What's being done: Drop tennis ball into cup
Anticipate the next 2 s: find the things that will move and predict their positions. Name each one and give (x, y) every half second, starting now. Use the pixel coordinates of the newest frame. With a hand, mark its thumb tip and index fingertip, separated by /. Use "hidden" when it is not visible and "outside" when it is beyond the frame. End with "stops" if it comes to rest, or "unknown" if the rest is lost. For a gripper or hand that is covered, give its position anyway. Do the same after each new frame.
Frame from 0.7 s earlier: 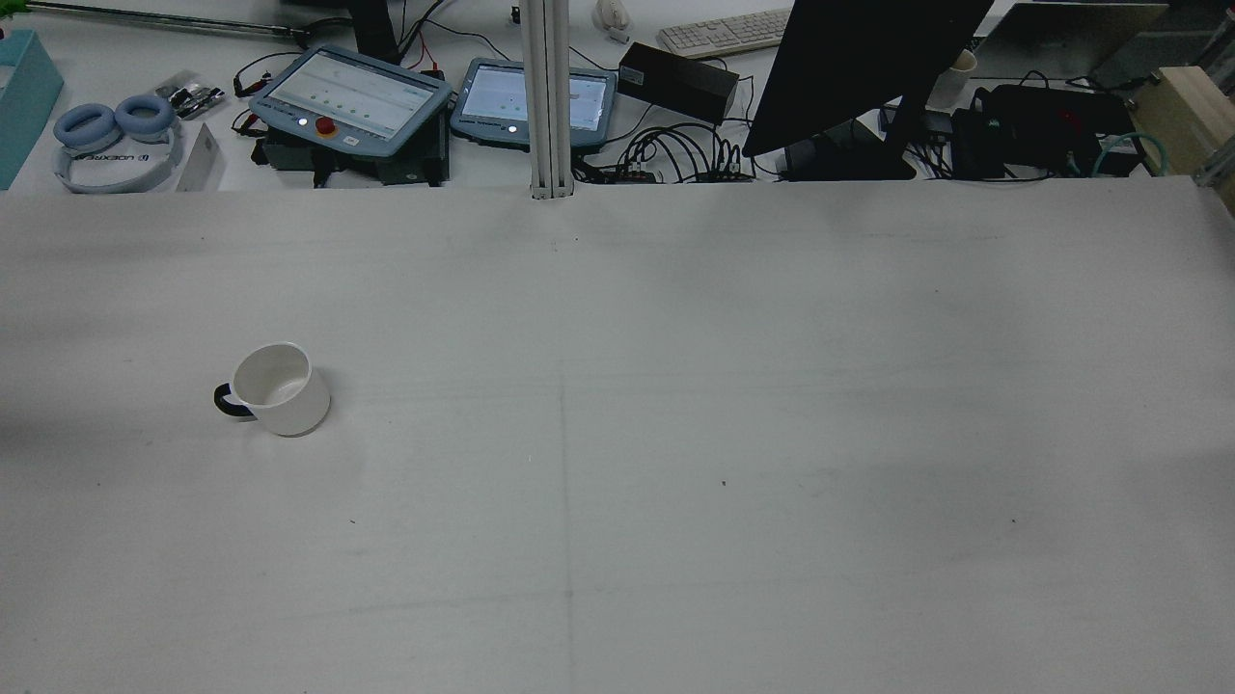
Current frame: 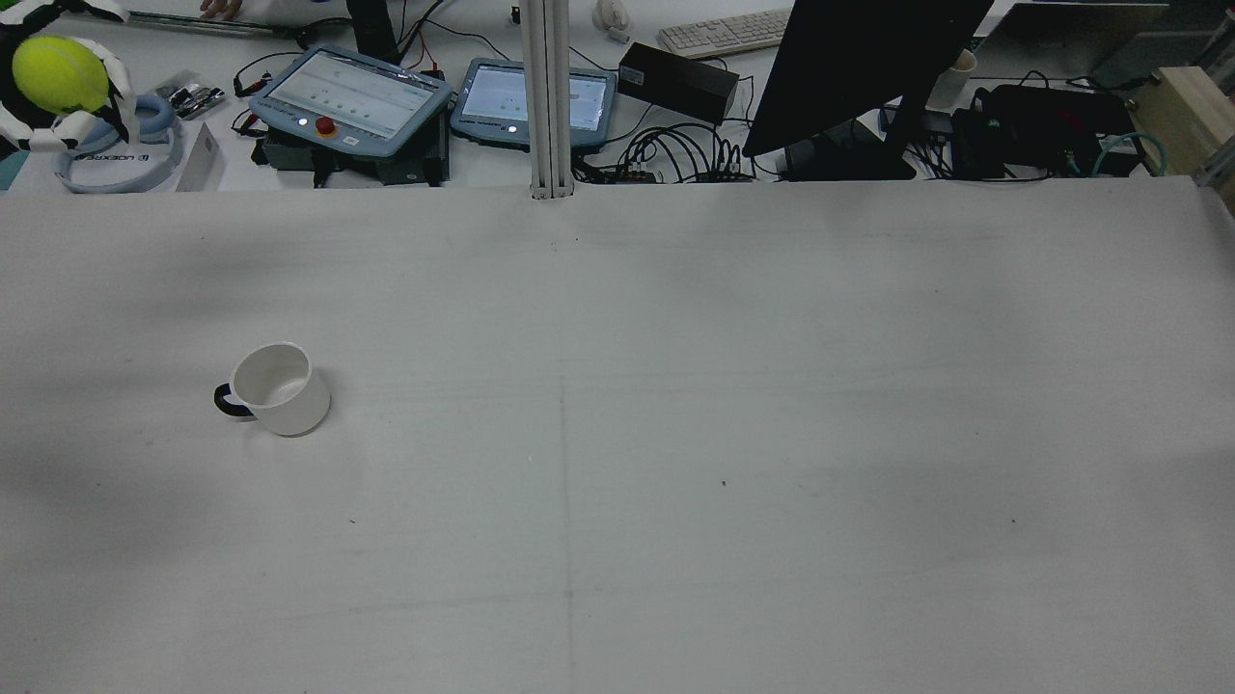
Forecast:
yellow tennis ball: (60, 75) (167, 221) (203, 276) (239, 336) (277, 386)
five-fingered robot hand: (93, 120)/(127, 19) (184, 258)/(235, 163) (217, 312)/(275, 215) (223, 332)/(276, 218) (202, 311)/(244, 198)

